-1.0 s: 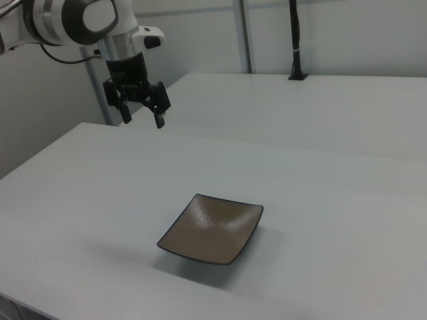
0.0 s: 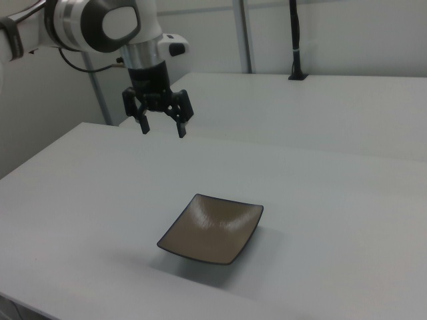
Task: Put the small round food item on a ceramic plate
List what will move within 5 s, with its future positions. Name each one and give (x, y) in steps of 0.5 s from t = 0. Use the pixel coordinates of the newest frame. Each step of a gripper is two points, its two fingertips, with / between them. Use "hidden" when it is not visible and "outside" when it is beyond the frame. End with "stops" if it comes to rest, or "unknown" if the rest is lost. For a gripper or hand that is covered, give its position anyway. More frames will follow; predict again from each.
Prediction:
gripper: (182, 137)/(148, 134) (199, 141)/(165, 136) (237, 186)/(200, 178) (275, 252)/(233, 238) (295, 293)/(252, 279) (319, 316)/(273, 308) outside outside outside (280, 275)/(274, 274) (235, 199)/(230, 199)

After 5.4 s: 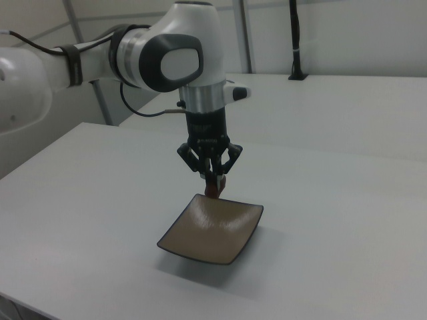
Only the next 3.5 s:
small reddish-brown food item: (214, 187) (214, 205) (215, 224) (217, 233) stops
gripper: (217, 190)/(212, 190) (219, 206)/(214, 206) (218, 229)/(213, 229) (222, 233)/(201, 231) (227, 230)/(195, 226) (211, 161)/(176, 160) (166, 125)/(133, 120) (167, 125)/(135, 120)

